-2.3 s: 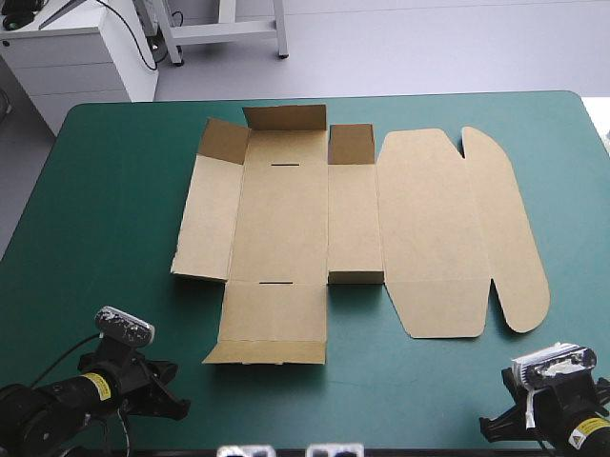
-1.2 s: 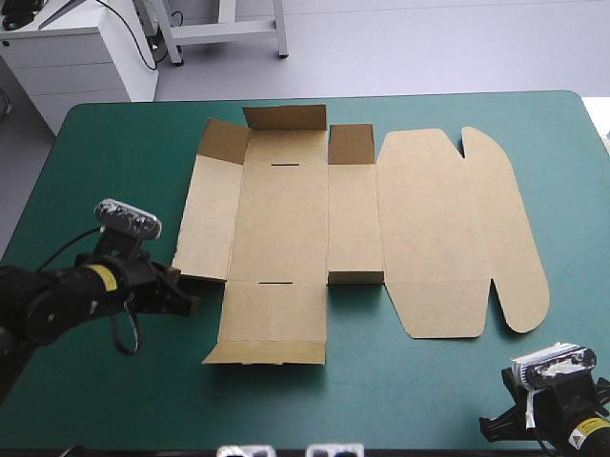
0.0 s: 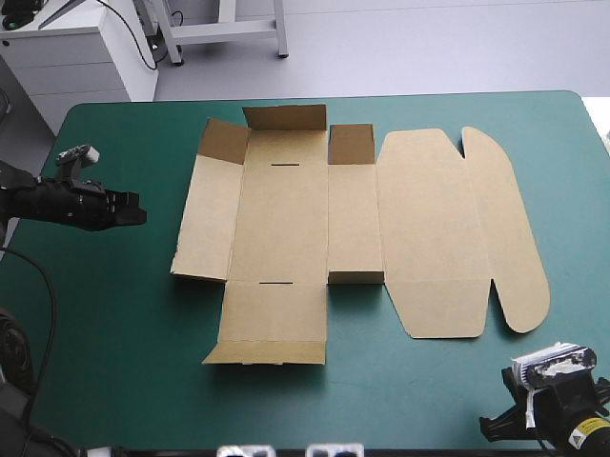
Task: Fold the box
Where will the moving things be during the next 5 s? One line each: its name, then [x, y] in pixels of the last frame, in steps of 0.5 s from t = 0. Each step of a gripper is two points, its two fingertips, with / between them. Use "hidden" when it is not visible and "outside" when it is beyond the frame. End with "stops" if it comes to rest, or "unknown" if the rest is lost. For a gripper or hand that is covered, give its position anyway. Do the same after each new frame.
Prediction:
brown cardboard box: [355, 233] [355, 233] [355, 233] [355, 233] [356, 232] [364, 235] [390, 249] [362, 297] [351, 303] [344, 309] [339, 314]
left gripper: [146, 213]/[146, 220] [170, 222]/[151, 234] [198, 226]/[174, 241] [221, 230]/[200, 244] [221, 231]/[215, 236] [228, 213]/[225, 217] [260, 153]/[256, 148] [299, 158]/[298, 152] [293, 174]/[292, 167] [302, 184]/[301, 175] [310, 192]/[310, 182]
right gripper: [504, 372]/[512, 369] [504, 372]/[512, 369] [504, 372]/[512, 369] [504, 372]/[512, 369] [504, 372]/[512, 369] [504, 372]/[512, 369] [504, 372]/[512, 369] [504, 372]/[512, 369] [504, 372]/[512, 369] [505, 362]/[512, 358] [506, 347]/[512, 343]

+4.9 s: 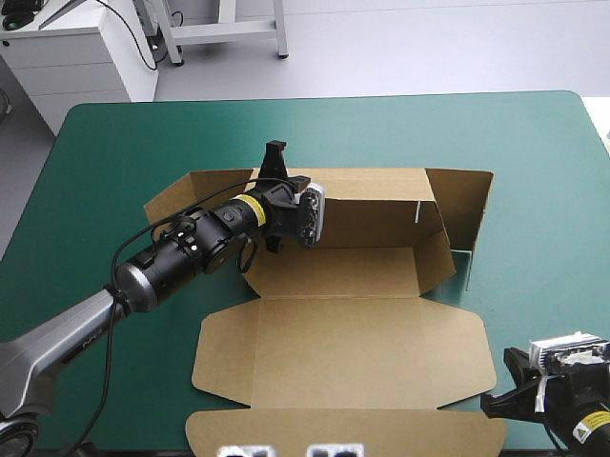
brown cardboard box: [338, 314] [340, 314] [340, 314] [334, 314] [334, 314] [333, 314] [331, 316] stops
right gripper: [505, 353]/[512, 349] [506, 317]/[513, 312] [489, 242]/[494, 236] [452, 169]/[457, 163] [441, 134]/[446, 129] [435, 167]/[440, 163] [427, 188]/[432, 184] [414, 209]/[419, 204] [400, 229]/[403, 223] [383, 234]/[388, 228] [366, 236]/[372, 230]

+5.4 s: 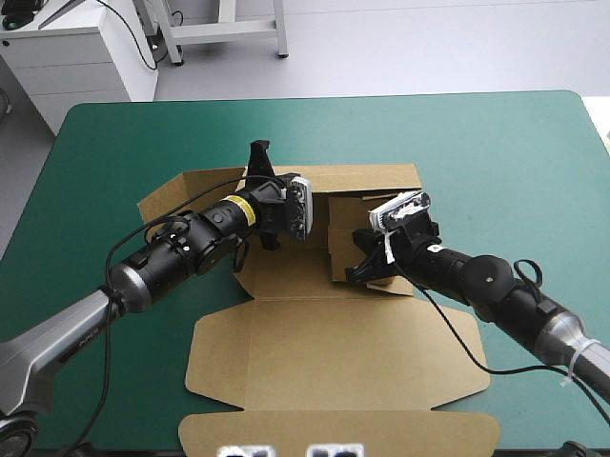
right gripper: [354, 238]/[359, 231] [390, 232]/[399, 226] [468, 217]/[474, 210] [485, 192]/[489, 185] [486, 156]/[490, 149] [451, 153]/[456, 147] [438, 176]/[443, 171] [429, 201]/[434, 196] [428, 230]/[433, 223] [417, 237]/[430, 228] [400, 243]/[429, 227]

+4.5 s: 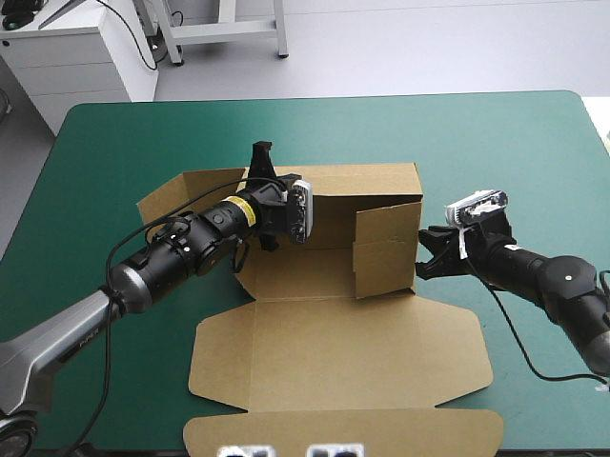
brown cardboard box: [328, 316] [329, 316] [331, 315] [335, 315] [338, 316] [343, 317] [348, 319] [349, 320] [349, 320] [357, 322] [366, 326]
left gripper: [301, 187]/[301, 177] [300, 186]/[300, 176] [300, 186]/[300, 177] [300, 194]/[302, 180] [299, 206]/[304, 184] [308, 235]/[317, 204] [330, 288]/[344, 247] [256, 230]/[254, 213] [148, 184]/[149, 188] [128, 176]/[130, 184] [134, 177]/[134, 184]
right gripper: [418, 236]/[430, 228] [401, 243]/[430, 227] [383, 246]/[424, 224] [386, 240]/[423, 221] [403, 230]/[425, 219] [412, 224]/[426, 218] [412, 224]/[425, 218] [412, 224]/[425, 218] [412, 224]/[425, 218] [417, 225]/[430, 220] [425, 227]/[437, 223]

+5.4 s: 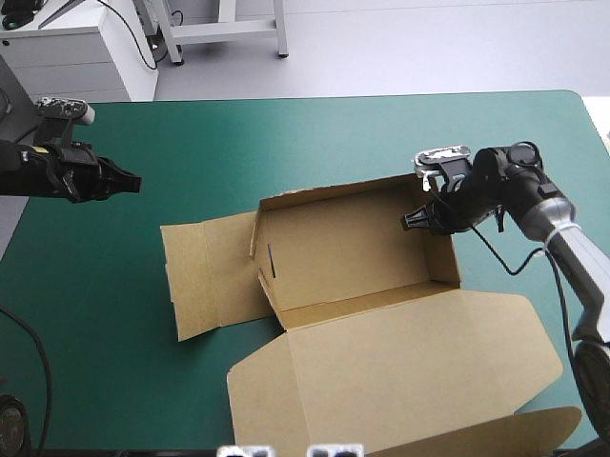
brown cardboard box: [375, 328] [374, 324] [373, 320] [373, 320] [373, 320] [377, 321] [389, 296] [394, 283] [399, 270] [401, 264] [402, 261]
left gripper: [138, 177]/[137, 185] [138, 177]/[137, 185] [138, 177]/[137, 185] [138, 177]/[137, 185] [138, 177]/[137, 185] [138, 177]/[137, 185] [132, 179]/[131, 186] [184, 176]/[184, 182] [237, 173]/[236, 178] [265, 171]/[265, 176] [281, 170]/[281, 175]
right gripper: [431, 228]/[442, 226] [421, 221]/[445, 214] [412, 214]/[447, 202] [408, 225]/[444, 215] [410, 241]/[441, 232] [425, 237]/[437, 232] [456, 203]/[466, 200] [466, 195]/[476, 192] [476, 187]/[486, 184] [477, 182]/[488, 179] [474, 179]/[485, 176]

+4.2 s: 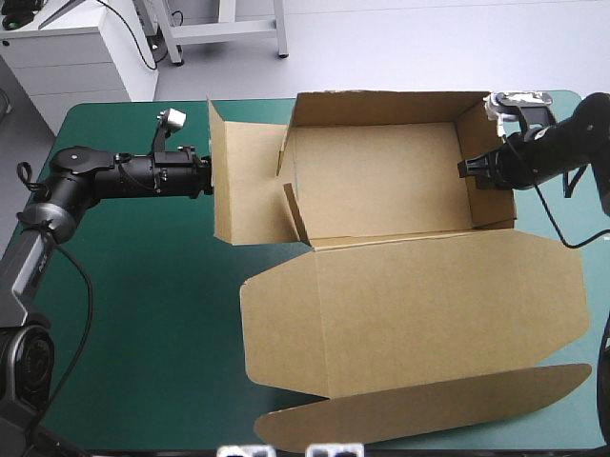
brown cardboard box: [400, 266] [401, 263] [403, 260] [393, 254] [382, 247] [374, 241] [363, 239] [350, 248] [348, 269] [354, 299] [360, 307]
left gripper: [255, 171]/[255, 176] [271, 171]/[271, 176] [286, 170]/[286, 175] [292, 164]/[292, 170] [284, 152]/[298, 168] [286, 145]/[291, 172] [283, 142]/[271, 165] [269, 152]/[256, 159] [271, 176]/[257, 179] [284, 201]/[270, 203] [294, 211]/[270, 210]
right gripper: [479, 184]/[490, 181] [476, 181]/[487, 178] [473, 177]/[484, 175] [463, 174]/[474, 172] [455, 171]/[466, 169] [451, 168]/[462, 167] [444, 167]/[454, 166] [434, 175]/[444, 175] [429, 199]/[439, 199] [426, 227]/[437, 226] [415, 230]/[442, 227]

